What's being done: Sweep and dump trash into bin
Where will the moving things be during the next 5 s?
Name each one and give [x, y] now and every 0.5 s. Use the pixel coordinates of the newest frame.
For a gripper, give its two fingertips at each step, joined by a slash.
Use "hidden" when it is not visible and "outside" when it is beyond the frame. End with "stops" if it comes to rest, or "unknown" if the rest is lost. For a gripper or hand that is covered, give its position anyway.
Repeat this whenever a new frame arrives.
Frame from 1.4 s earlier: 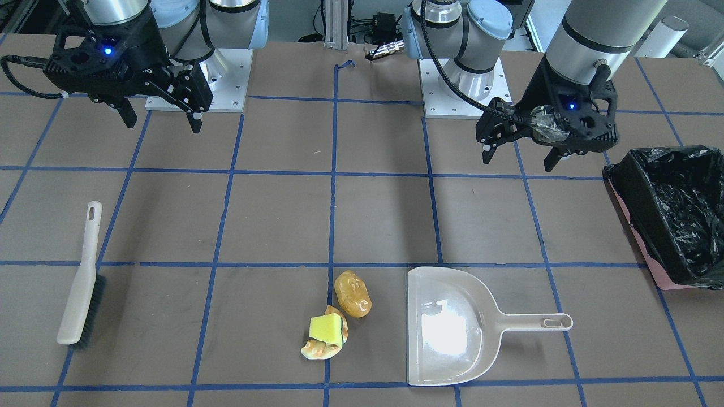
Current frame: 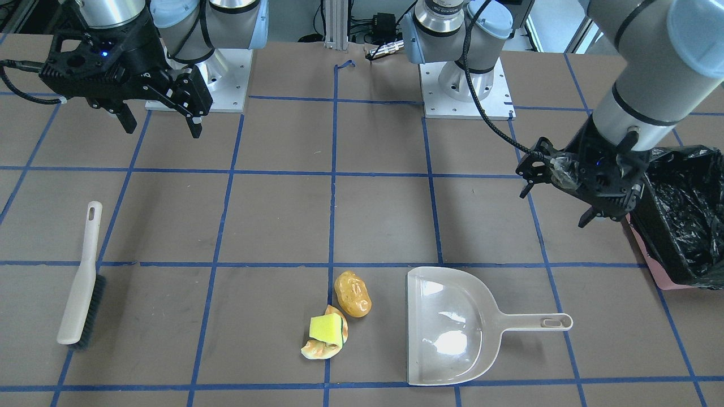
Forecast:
white hand brush: [83, 283] [83, 283] [83, 283] [83, 283] [83, 283] [83, 283] [83, 283] [82, 283] [81, 285] [79, 288] [133, 283]
robot's left gripper: [578, 239]/[529, 207] [582, 280]/[552, 236] [586, 317]/[566, 269] [587, 354]/[574, 306] [565, 357]/[553, 311] [549, 346]/[539, 302] [540, 341]/[532, 304] [535, 333]/[531, 310] [536, 330]/[533, 314] stops
robot's right gripper: [196, 144]/[136, 140] [165, 177]/[107, 174] [108, 197]/[51, 197] [96, 220]/[44, 224] [113, 224]/[65, 230] [112, 218]/[67, 222] [114, 217]/[73, 220] [106, 220]/[87, 221] [103, 221]/[90, 222] [99, 222]/[86, 222] [150, 214]/[137, 213]

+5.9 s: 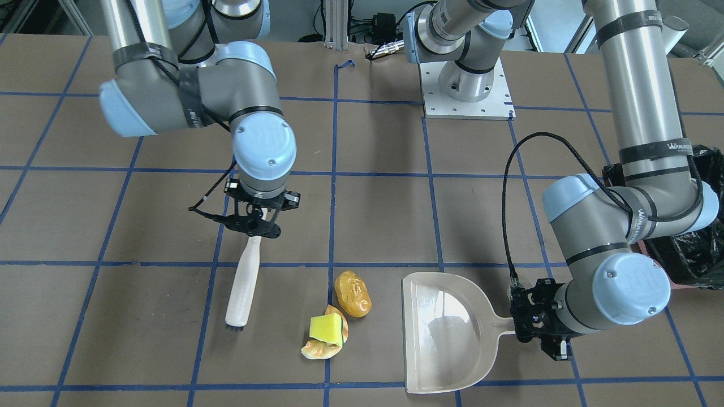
white hand brush: [246, 271] [272, 277] [299, 282] [326, 287] [353, 287] [380, 287] [406, 288] [430, 289] [413, 295] [350, 303] [245, 307]
white dustpan: [463, 331] [462, 330] [462, 329] [462, 328] [462, 328] [462, 328] [461, 328] [460, 328] [457, 329] [458, 331] [492, 318]
golden brown potato: [353, 294] [354, 294] [354, 294] [355, 294] [380, 292] [406, 291] [429, 295] [453, 301] [450, 301] [451, 302] [486, 288]
yellow sponge piece: [327, 329] [331, 331] [336, 333] [340, 336] [369, 336] [398, 336] [428, 340] [459, 345] [461, 347] [466, 349] [503, 335]
pale crescent pastry: [326, 338] [330, 340] [333, 342] [337, 344] [360, 344] [383, 344] [410, 348] [439, 354] [439, 354] [444, 356] [481, 342]
robot's left gripper: [534, 335]/[530, 318] [535, 331]/[532, 314] [533, 331]/[530, 314] [531, 332]/[528, 315] [530, 332]/[527, 315] [529, 332]/[526, 315] [528, 331]/[525, 315] [527, 331]/[524, 314] [523, 331]/[519, 315] [522, 333]/[519, 316] [555, 330]/[550, 313]
robot's right gripper: [293, 207]/[282, 204] [324, 212]/[312, 208] [335, 220]/[324, 217] [349, 227]/[337, 223] [370, 227]/[358, 225] [402, 227]/[390, 225] [432, 228]/[420, 226] [444, 229]/[432, 228] [426, 229]/[414, 227] [375, 234]/[361, 232] [264, 222]/[250, 220]

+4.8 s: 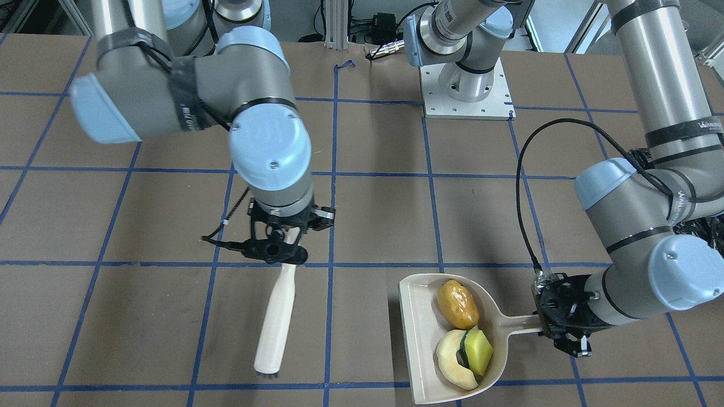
white hand brush: [279, 309] [179, 303] [86, 297] [83, 297] [79, 297] [78, 297] [77, 297] [79, 297] stops
white dustpan: [464, 335] [547, 286] [627, 239] [666, 219] [706, 198] [720, 191] [718, 194] [717, 192] [716, 189] [713, 179] [699, 179]
golden brown potato: [458, 304] [540, 258] [615, 215] hidden hidden hidden [722, 153] [707, 163] [685, 178] [673, 187] [673, 188]
yellow sponge piece: [475, 352] [555, 304] [630, 259] hidden hidden hidden hidden hidden hidden [661, 192] [661, 192]
pale crescent pastry: [454, 360] [532, 309] [605, 262] hidden hidden hidden [712, 191] hidden hidden hidden hidden
robot's left gripper: [538, 333]/[534, 316] [599, 314]/[594, 297] [714, 259]/[711, 243] outside outside outside outside outside outside outside outside
robot's right gripper: [306, 228]/[292, 226] [189, 214]/[174, 213] [102, 226]/[87, 226] [89, 232]/[75, 233] [95, 233]/[81, 234] [96, 234]/[82, 234] [96, 233]/[83, 234] [98, 234]/[84, 234] [101, 235]/[80, 235] [90, 236]/[54, 237] [50, 190]/outside

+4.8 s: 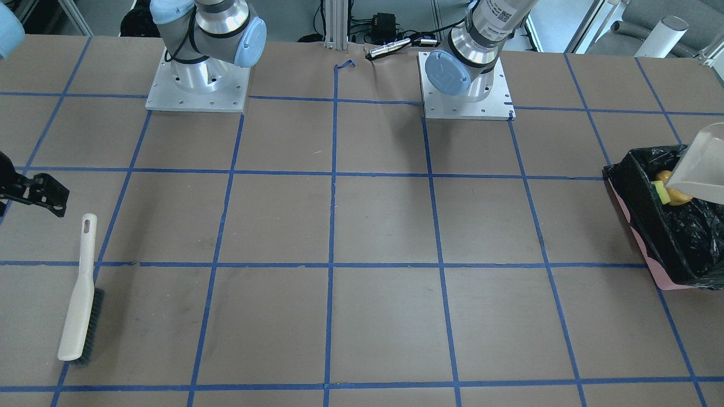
white dustpan: [709, 167] [681, 201] [629, 240] [569, 273] [508, 304] [466, 326] stops
robot's left gripper: outside outside [703, 274]/[697, 256] [607, 316]/[603, 298] [555, 339]/[553, 322] [535, 344]/[534, 328] [533, 344]/[530, 327] [531, 335]/[528, 319] [533, 334]/[530, 313] [545, 328]/[536, 280] [529, 251]/[510, 200]
robot's right gripper: [61, 214]/[8, 213] [60, 149]/outside [162, 125]/[97, 118] [202, 137]/[140, 133] [207, 150]/[145, 149] [207, 140]/[146, 140] [209, 136]/[148, 137] stops

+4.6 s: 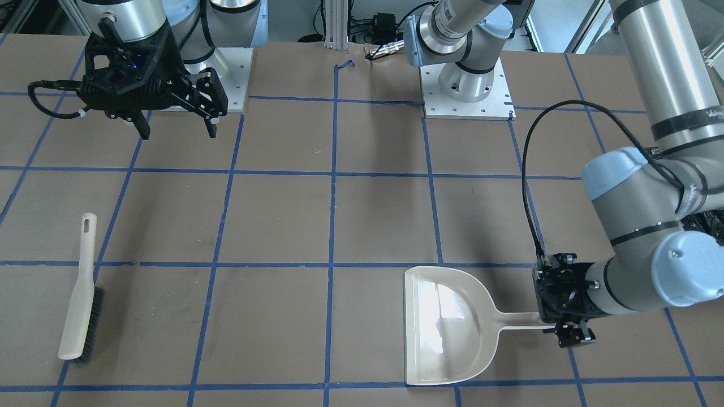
robot's left gripper: [546, 322]/[536, 274] [524, 242]/[504, 192] [512, 170]/[472, 130] [525, 139]/[470, 120] [536, 125]/[480, 123] [538, 129]/[484, 132] [532, 127]/[479, 130] [529, 130]/[477, 133] stops

